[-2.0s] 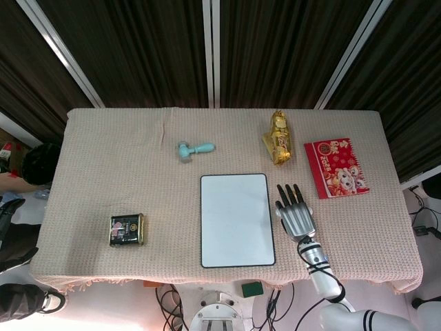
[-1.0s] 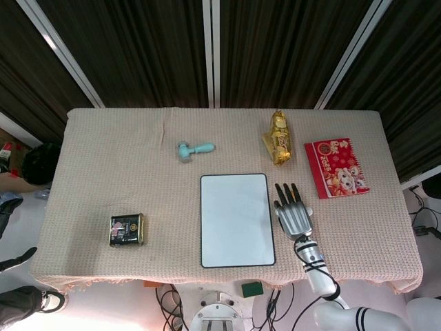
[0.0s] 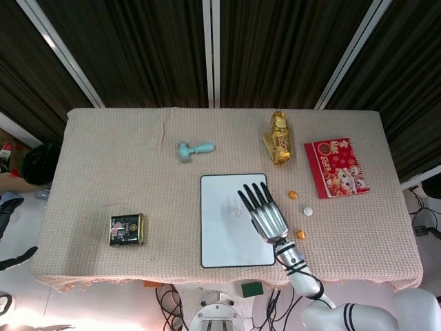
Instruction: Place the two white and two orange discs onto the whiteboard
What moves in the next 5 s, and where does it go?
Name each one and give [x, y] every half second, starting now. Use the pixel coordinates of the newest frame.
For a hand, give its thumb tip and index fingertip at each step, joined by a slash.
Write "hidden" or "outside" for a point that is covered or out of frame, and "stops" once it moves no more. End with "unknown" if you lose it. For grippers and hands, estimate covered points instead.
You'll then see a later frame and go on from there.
white disc: [308, 211] [308, 211] [308, 211] [308, 211] [307, 211] [298, 210] [265, 211] [249, 212] [246, 212] hidden [243, 212]
right robot hand: [253, 219]/[239, 192] [310, 217]/[307, 199] [313, 218]/[310, 200] [313, 218]/[310, 201] [309, 217]/[307, 201] [300, 215]/[298, 200] [267, 217]/[263, 201] [251, 217]/[245, 201] [247, 218]/[241, 202] [244, 218]/[238, 202] [259, 220]/[248, 197]

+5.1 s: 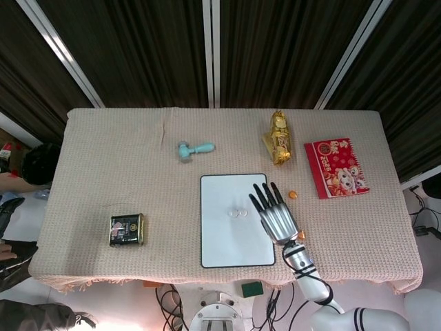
orange disc: [301, 234] [301, 234] [301, 234] [301, 234] [300, 234] [300, 233] [260, 226] hidden hidden [231, 228] [231, 228]
right robot hand: [263, 221]/[250, 195] [303, 236]/[296, 216] [307, 239]/[303, 222] [304, 240]/[299, 223] [302, 240]/[298, 223] [302, 239]/[299, 222] [263, 230]/[255, 216] [237, 233]/[229, 218] [257, 223]/[246, 200] [286, 209]/[277, 180] [296, 201]/[294, 180]

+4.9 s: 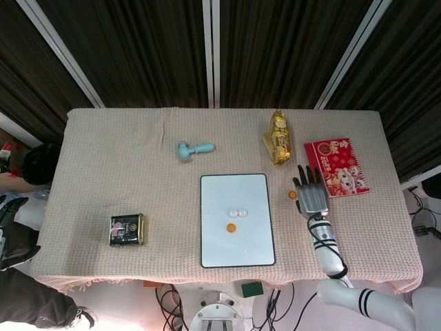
orange disc: [293, 195] [293, 195] [293, 195] [274, 203] [246, 221] [241, 227] stops
right robot hand: [297, 201]/[295, 179] [293, 201]/[291, 183] [293, 200]/[291, 183] [275, 209]/[272, 193] [248, 226]/[241, 211] [243, 232]/[235, 218] stops

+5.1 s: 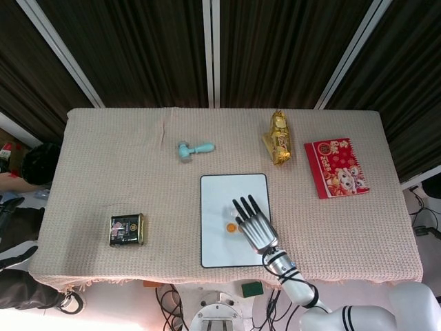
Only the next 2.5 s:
right robot hand: [245, 232]/[237, 218] [243, 232]/[234, 218] [242, 232]/[233, 218] [242, 234]/[231, 214] [266, 230]/[253, 202] [354, 239]/[355, 204]

